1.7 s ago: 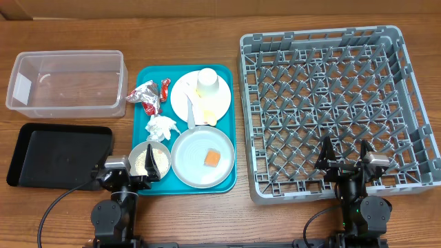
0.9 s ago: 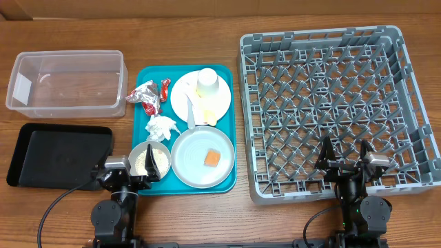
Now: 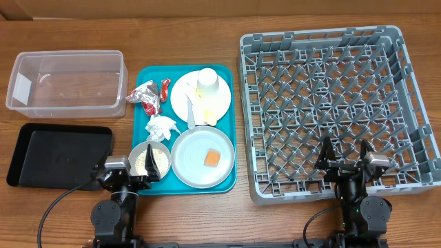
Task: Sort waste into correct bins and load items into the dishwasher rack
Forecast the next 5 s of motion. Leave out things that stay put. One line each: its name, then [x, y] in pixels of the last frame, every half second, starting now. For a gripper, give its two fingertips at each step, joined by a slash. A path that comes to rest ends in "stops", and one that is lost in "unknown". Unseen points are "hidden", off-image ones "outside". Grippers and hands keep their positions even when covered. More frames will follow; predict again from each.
robot's left gripper: [112, 148]/[149, 145] [112, 148]/[149, 145] [112, 148]/[149, 145] [112, 148]/[149, 145] [112, 148]/[149, 145] [112, 148]/[149, 145] [112, 148]/[149, 145] [126, 146]/[163, 150] [112, 162]/[152, 163] [104, 156]/[148, 161] [120, 189]/[159, 190]

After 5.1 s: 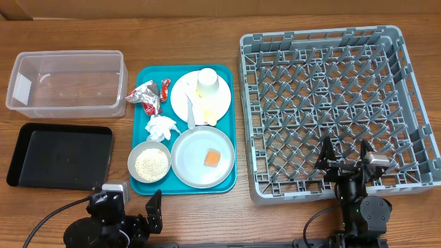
robot's left gripper: [121, 190]/[159, 192] [121, 190]/[160, 192] [129, 187]/[161, 182] [123, 191]/[151, 174] [106, 185]/[139, 161] [103, 189]/[131, 162] [119, 185]/[142, 159] [128, 195]/[146, 175] [134, 192]/[146, 178] [139, 187]/[141, 185] [140, 186]/[140, 186]

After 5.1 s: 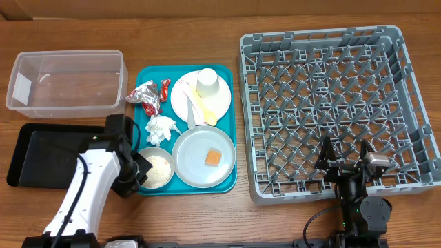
small grey bowl: [154, 167] [148, 152] [110, 136] [76, 143] [48, 153] [39, 159] [33, 160] [23, 160] [17, 156] [15, 150] [20, 146]
white rice: [155, 171] [148, 155] [111, 140] [76, 147] [48, 157] hidden hidden hidden hidden hidden [46, 152]
robot's left gripper: [139, 185]/[139, 185] [130, 168]/[130, 168] [93, 156]/[93, 156] [57, 167]/[57, 167] [29, 177]/[29, 177] [20, 183]/[21, 183] [14, 179]/[14, 179] outside outside outside [9, 152]/[9, 152]

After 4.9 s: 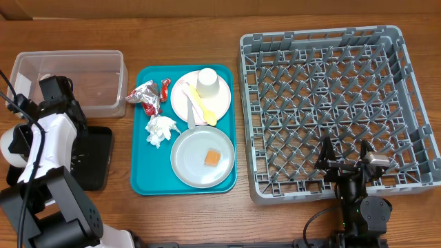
small grey bowl: [21, 146] [19, 145] [18, 143] [18, 140] [18, 139] [17, 137] [20, 139] [31, 136] [50, 130] [94, 122] [134, 121]
white rice: [43, 152] [59, 154] [61, 155] stops
robot's left gripper: [9, 152]/[9, 152] [2, 151]/[3, 151] [2, 142]/[3, 142] [4, 143]/[4, 143] [7, 142]/[7, 142] [8, 140]/[8, 140] [8, 140]/[8, 140] [21, 138]/[21, 138] [35, 136]/[35, 136] [53, 132]/[53, 132] [117, 130]/[117, 130]

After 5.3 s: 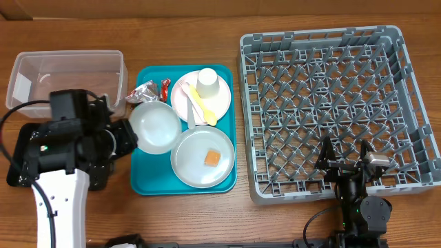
small grey bowl: [155, 127] [154, 141] [153, 149] [155, 157] [150, 161] [150, 166] stops
robot's left gripper: [136, 138]/[136, 138] [134, 153]/[134, 153] [134, 162]/[134, 162] [136, 169]/[137, 169] [130, 173]/[130, 173] [126, 180]/[141, 171] [121, 178]/[137, 170] [79, 178]/[111, 149] [60, 191]/[81, 153] [61, 191]/[81, 152] [53, 189]/[72, 150]
robot's right gripper: [327, 137]/[361, 142] [327, 137]/[361, 142] [327, 137]/[361, 142] [327, 137]/[361, 142] [327, 137]/[361, 142] [327, 137]/[361, 142] [327, 137]/[361, 142] [327, 137]/[361, 142] [327, 137]/[361, 142] [316, 138]/[330, 139] [322, 146]/[330, 133]

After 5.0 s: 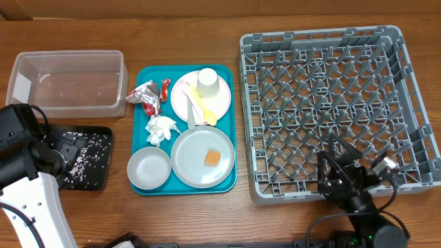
robot's left gripper: [53, 189]/[72, 150] [35, 211]/[38, 168] [34, 215]/[34, 172] stops
robot's right gripper: [322, 146]/[330, 133] [327, 120]/[347, 106] [250, 98]/[275, 83] [181, 113]/[215, 101] [149, 146]/[181, 127] [146, 150]/[177, 132] [143, 170]/[169, 151] [151, 169]/[173, 151] [158, 167]/[176, 154] [160, 168]/[175, 157] [164, 167]/[173, 161]

